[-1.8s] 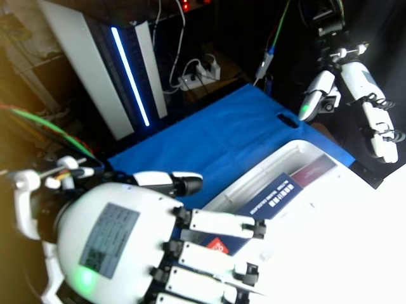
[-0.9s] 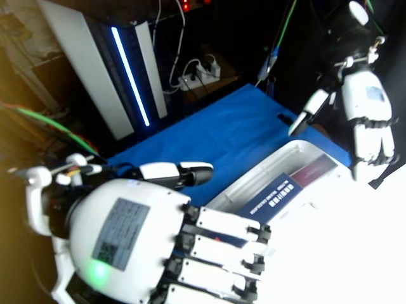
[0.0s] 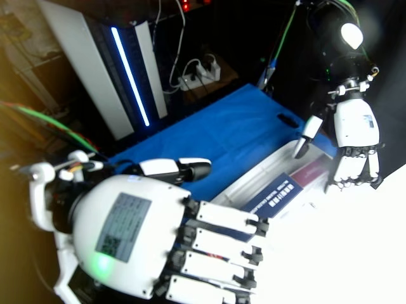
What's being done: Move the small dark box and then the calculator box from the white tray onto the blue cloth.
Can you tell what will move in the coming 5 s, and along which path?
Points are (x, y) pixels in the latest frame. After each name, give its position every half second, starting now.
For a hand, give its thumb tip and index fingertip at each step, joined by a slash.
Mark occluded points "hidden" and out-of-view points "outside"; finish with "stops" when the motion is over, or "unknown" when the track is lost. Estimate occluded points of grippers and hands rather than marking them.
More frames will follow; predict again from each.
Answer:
small maroon and grey box: (317, 177) (315, 175) (317, 155) (293, 123) (267, 111) (255, 112) (248, 114) (245, 115) stops
left robot hand: (210, 168)/(284, 232) (210, 165)/(284, 228) (212, 165)/(285, 227) (212, 163)/(288, 224) (211, 162)/(287, 225) (212, 161)/(288, 223) (213, 161)/(289, 220) (214, 160)/(292, 217) (218, 167)/(295, 226) (225, 178)/(304, 246) (232, 189)/(315, 269)
right robot hand: (295, 158)/(327, 191) (301, 163)/(317, 184) (311, 136)/(333, 162) (298, 102)/(311, 132) (275, 92)/(281, 121) (264, 95)/(268, 123) (255, 99)/(259, 126) (247, 100)/(258, 128) (248, 98)/(265, 130) (260, 97)/(298, 133) (275, 98)/(338, 136)

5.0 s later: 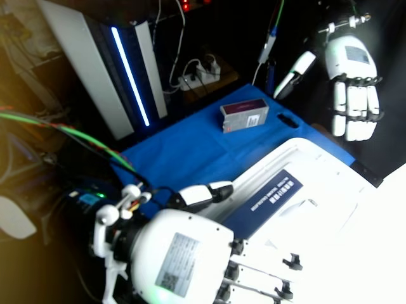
navy and white calculator box: (253, 224) (255, 217) (257, 211) (259, 205) (245, 186) (230, 167) (216, 153) (209, 155) (204, 157) stops
left robot hand: (232, 189)/(315, 269) (229, 193)/(302, 257) (226, 197)/(290, 246) (223, 201)/(277, 234) (216, 175)/(263, 204) (208, 149)/(249, 174) (201, 130)/(236, 151) (196, 139)/(227, 158) (188, 139)/(228, 155) (175, 126)/(243, 135) (174, 132)/(253, 143)
right robot hand: (275, 98)/(338, 136) (277, 98)/(340, 136) (278, 98)/(343, 136) (280, 98)/(345, 137) (286, 105)/(351, 142) (292, 113)/(357, 148) (296, 119)/(361, 153) (293, 119)/(358, 153) (291, 119)/(354, 154) (289, 120)/(352, 155) (290, 111)/(361, 145)

